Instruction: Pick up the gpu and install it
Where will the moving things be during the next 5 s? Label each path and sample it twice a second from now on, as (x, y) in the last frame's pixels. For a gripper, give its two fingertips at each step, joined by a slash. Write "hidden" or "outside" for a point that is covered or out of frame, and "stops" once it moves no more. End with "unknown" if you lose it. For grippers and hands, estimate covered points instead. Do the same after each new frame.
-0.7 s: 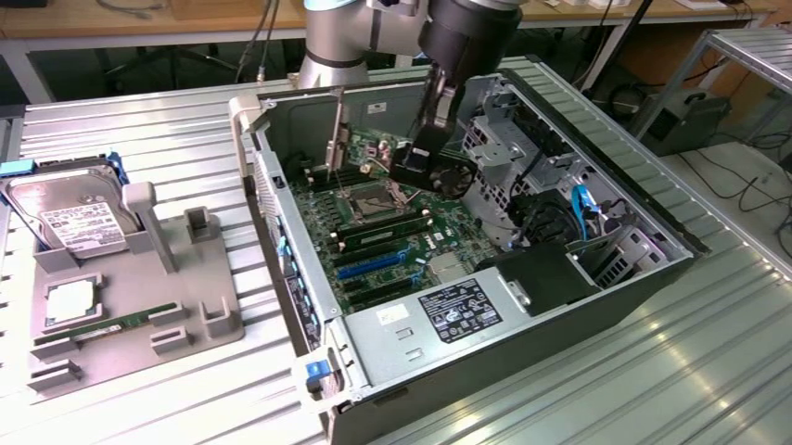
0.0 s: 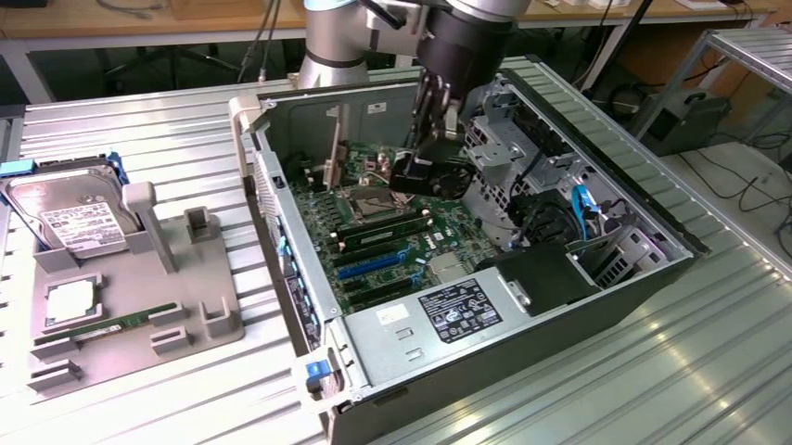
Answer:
graphics card with black fan: (400, 169) (399, 174) (399, 178) (400, 182) (399, 187) (398, 192) (395, 197) (392, 203) (390, 208) (388, 212) (386, 216)
gripper: (415, 163)/(416, 174) (414, 167)/(416, 177) (413, 171)/(417, 181) (412, 175)/(417, 185) (412, 179)/(418, 189) (411, 182)/(419, 192) (404, 185)/(411, 195) (401, 190)/(408, 200) (398, 196)/(405, 206) (399, 203)/(406, 213) (400, 210)/(407, 220)

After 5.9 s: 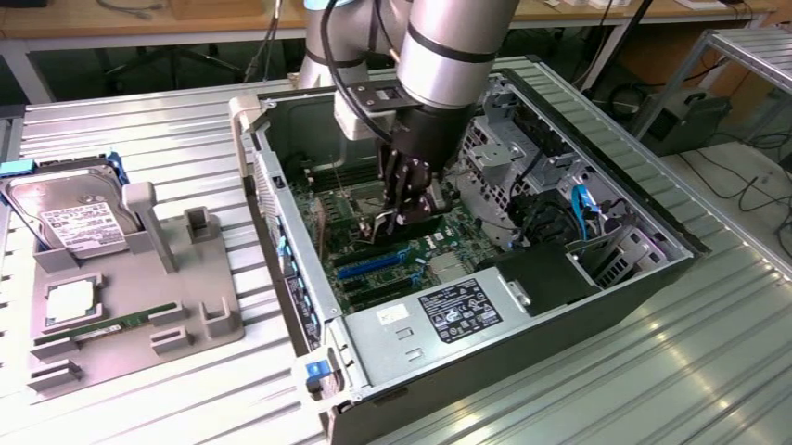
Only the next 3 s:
graphics card with black fan: (382, 224) (378, 230) (375, 236) stops

